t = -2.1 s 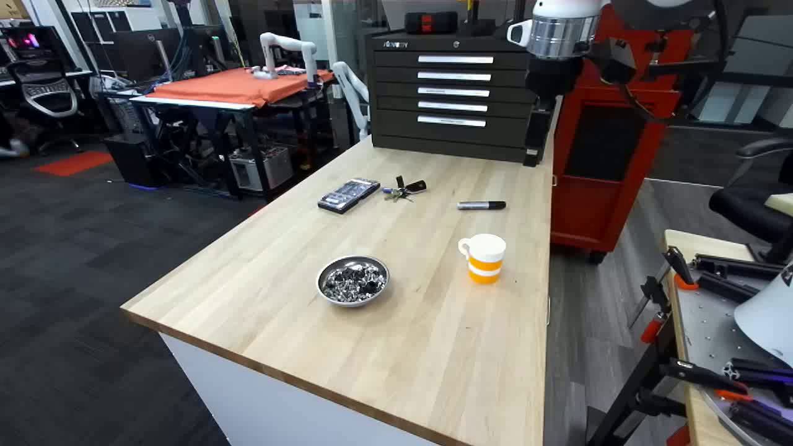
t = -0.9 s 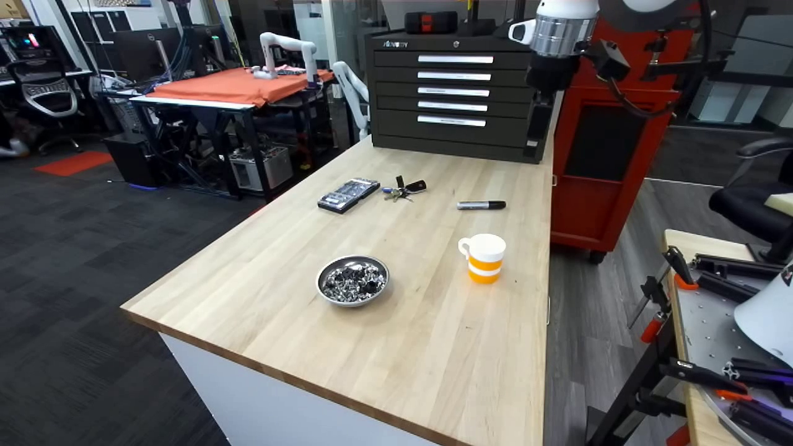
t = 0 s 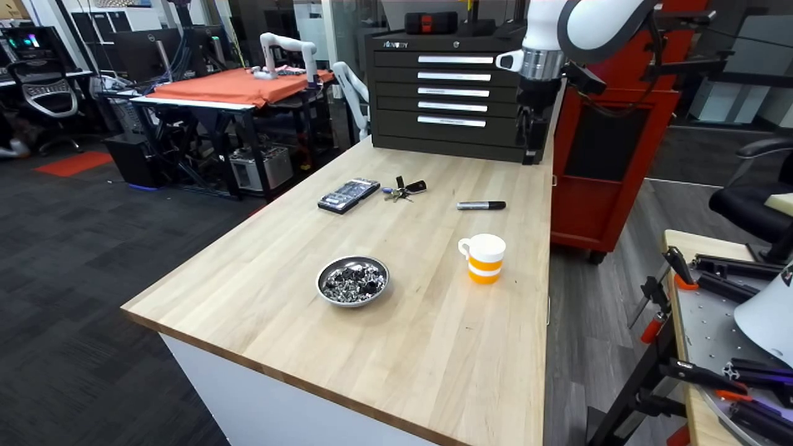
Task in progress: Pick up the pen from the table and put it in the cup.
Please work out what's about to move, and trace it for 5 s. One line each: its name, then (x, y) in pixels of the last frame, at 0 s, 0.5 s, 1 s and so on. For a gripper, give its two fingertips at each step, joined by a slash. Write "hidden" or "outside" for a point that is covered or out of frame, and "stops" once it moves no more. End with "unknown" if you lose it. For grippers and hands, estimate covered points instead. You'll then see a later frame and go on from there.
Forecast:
gripper: (519, 144)/(526, 162) (519, 145)/(526, 163) (510, 139)/(518, 158) (510, 142)/(518, 161) (505, 150)/(513, 168) (494, 153)/(502, 171) (488, 163)/(495, 180) (487, 174)/(492, 190) (486, 183)/(492, 199) (487, 191)/(495, 207) (489, 197)/(496, 212)

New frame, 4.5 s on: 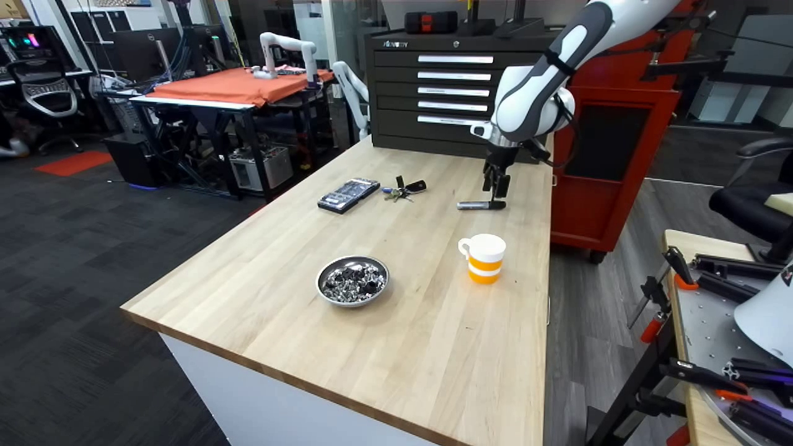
gray marker pen with black cap: (482, 206) (482, 207) (482, 207) (482, 208) (484, 198) (487, 188) (489, 181) (492, 181) (495, 183) (498, 187) (502, 192)
gripper: (487, 191)/(494, 206) (489, 197)/(497, 212) (491, 205)/(495, 213) (492, 207)/(495, 212) (490, 191)/(493, 196) (495, 182)/(500, 186) (497, 177)/(504, 180) (498, 173)/(506, 175) (502, 174)/(511, 175) (506, 176)/(516, 176) (504, 180)/(515, 180)

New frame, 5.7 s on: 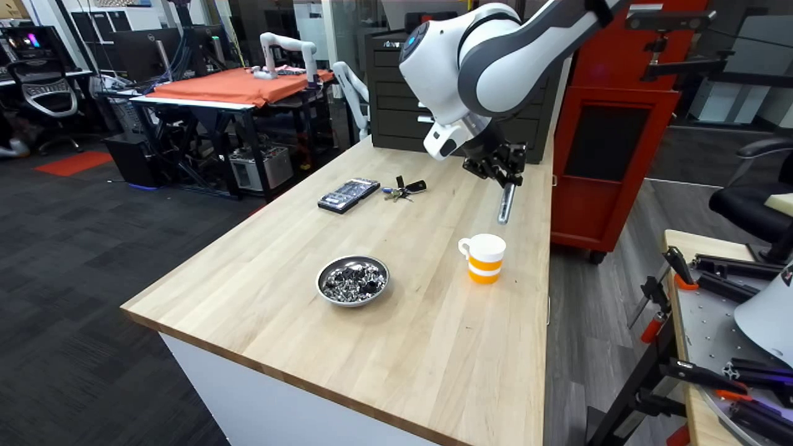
gray marker pen with black cap: (508, 197) (505, 201) (494, 199) (477, 195) (468, 195) (471, 195) (475, 197) (482, 202) (488, 203) (489, 211) (489, 218)
gripper: (505, 184)/(518, 182) (501, 190)/(513, 187) (489, 187)/(501, 184) (472, 183)/(484, 181) (465, 182)/(477, 181) (467, 183)/(479, 182) (470, 183)/(482, 182) (478, 189)/(490, 187) (481, 189)/(494, 187) (481, 196)/(494, 194) (480, 204)/(493, 201)

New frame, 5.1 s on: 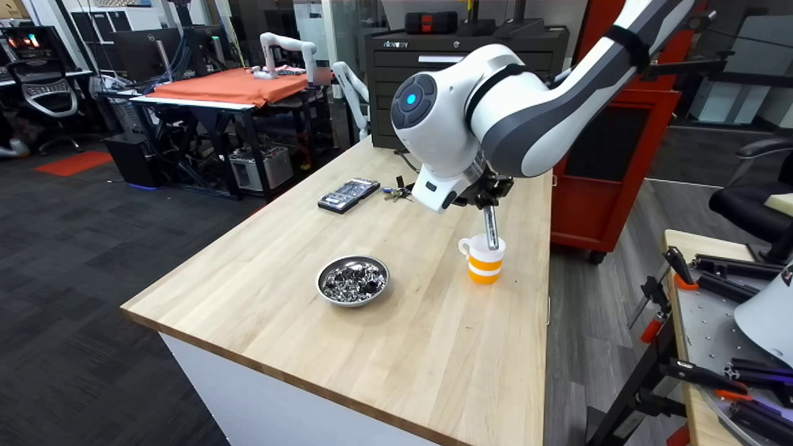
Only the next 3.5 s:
gray marker pen with black cap: (489, 219) (493, 224) (494, 225) (490, 223) (488, 223) (486, 228) (484, 235) (482, 242)
gripper: (480, 205)/(493, 202) (482, 209)/(495, 205) (484, 211)/(496, 207) (478, 207)/(491, 203) (475, 206)/(487, 202) (471, 210)/(489, 204) (459, 212)/(496, 200) (455, 201)/(497, 194)

